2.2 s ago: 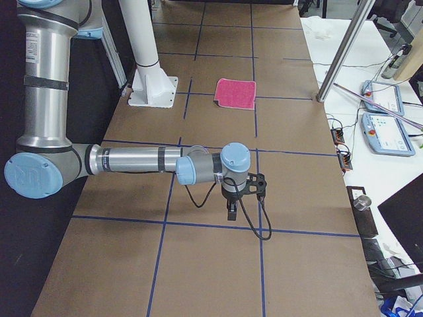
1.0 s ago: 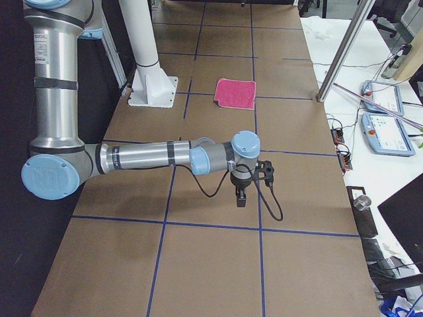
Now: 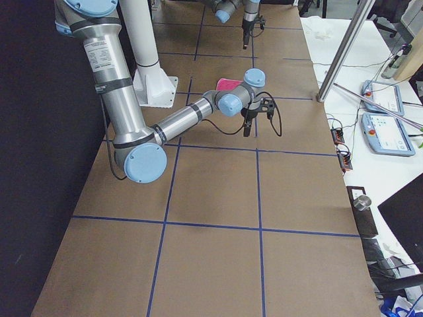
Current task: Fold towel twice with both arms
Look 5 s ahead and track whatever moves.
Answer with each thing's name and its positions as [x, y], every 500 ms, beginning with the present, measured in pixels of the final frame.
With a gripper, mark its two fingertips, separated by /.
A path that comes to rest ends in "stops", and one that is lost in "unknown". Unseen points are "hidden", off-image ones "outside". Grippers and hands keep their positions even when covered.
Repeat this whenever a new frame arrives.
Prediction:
robot's left gripper: [244, 41]/[244, 48] [233, 57]/[237, 65] [225, 66]/[230, 74] [218, 71]/[225, 79] [216, 73]/[222, 82] [217, 74]/[223, 82] [218, 75]/[224, 83] [219, 76]/[224, 83] [220, 79]/[223, 82] stops
robot's right gripper: [247, 123]/[246, 138] [240, 104]/[236, 117] [235, 93]/[228, 104] [229, 90]/[221, 100] [227, 96]/[220, 105] stops

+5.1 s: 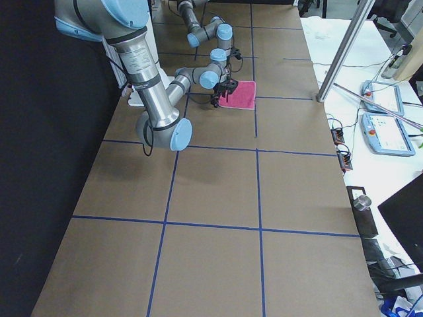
robot's left gripper: [221, 80]/[221, 81] [221, 80]/[221, 80] [222, 80]/[222, 80] [222, 80]/[222, 80] [222, 80]/[222, 80] [222, 79]/[223, 79] [221, 76]/[221, 76] [218, 74]/[218, 74] stops
robot's right gripper: [224, 97]/[216, 106] [222, 97]/[215, 106] [222, 97]/[215, 105] [219, 102]/[218, 103] [218, 102]/[218, 102] [218, 100]/[218, 100] [219, 95]/[219, 95] [213, 96]/[213, 96] [210, 99]/[210, 99] [208, 98]/[208, 98] [213, 100]/[213, 100]

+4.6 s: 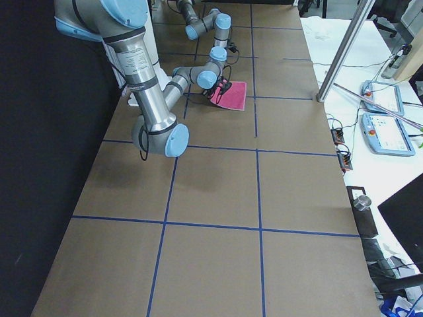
robot's left gripper: [215, 76]/[215, 76] [219, 75]/[219, 75] [226, 76]/[226, 76] [229, 78]/[229, 78] [234, 78]/[234, 78] [236, 79]/[236, 79] [237, 79]/[237, 79] [240, 80]/[240, 80] [242, 80]/[243, 80] [243, 76]/[252, 80] [250, 69]/[259, 73]
robot's right gripper: [209, 98]/[209, 98] [215, 101]/[215, 102] [219, 103]/[219, 103] [223, 101]/[223, 101] [227, 101]/[227, 101] [229, 102]/[229, 102] [232, 104]/[232, 104] [234, 104]/[234, 104] [236, 103]/[235, 103] [245, 101]/[239, 108] [259, 99]/[250, 109]

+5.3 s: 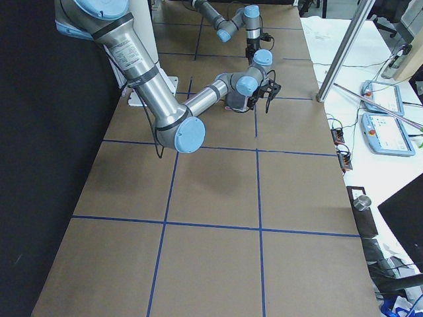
robot's left gripper: [250, 66]/[257, 69] [247, 65]/[252, 69] [241, 71]/[245, 76] [235, 73]/[240, 79] [231, 76]/[235, 82] [229, 77]/[234, 83] [228, 78]/[232, 83] [228, 78]/[232, 84] [229, 81]/[231, 84] stops
robot's right gripper: [260, 99]/[251, 109] [255, 108]/[249, 121] [266, 136]/[264, 151] [276, 177]/[277, 196] [274, 203]/[276, 225] [269, 210]/[271, 233] [262, 203]/[263, 226] [255, 203]/[256, 226] stops

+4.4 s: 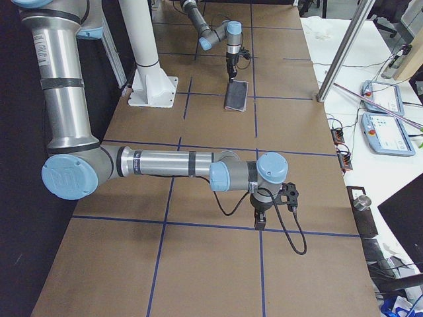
robot's left gripper: [229, 82]/[230, 83] [230, 83]/[230, 83] [232, 81]/[232, 81] [233, 84]/[233, 84] [232, 95]/[231, 95] [231, 102]/[231, 102] [230, 104]/[229, 105] [235, 99]/[228, 105] [246, 78]/[239, 85] [254, 54]/[250, 59] [257, 33]/[255, 38]
robot's right gripper: [256, 202]/[257, 225] [257, 202]/[257, 225] [256, 202]/[257, 225] [256, 203]/[256, 226] [254, 204]/[254, 227] [253, 206]/[253, 229] [252, 206]/[252, 230] [254, 205]/[253, 228] [260, 199]/[260, 222] [269, 188]/[270, 210] [271, 184]/[273, 205]

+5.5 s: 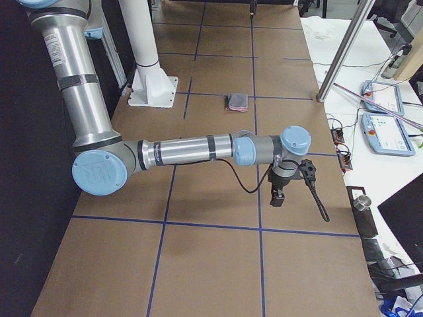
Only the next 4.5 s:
robot's left gripper: [253, 17]/[251, 20] [241, 7]/[239, 11] [235, 4]/[233, 8] outside/[233, 3] outside outside outside outside outside outside
robot's right gripper: [270, 182]/[273, 203] [266, 184]/[268, 205] [254, 189]/[255, 211] [252, 188]/[253, 210] [248, 191]/[249, 213] [233, 198]/[233, 220] [228, 205]/[228, 227] [232, 206]/[234, 229] stops

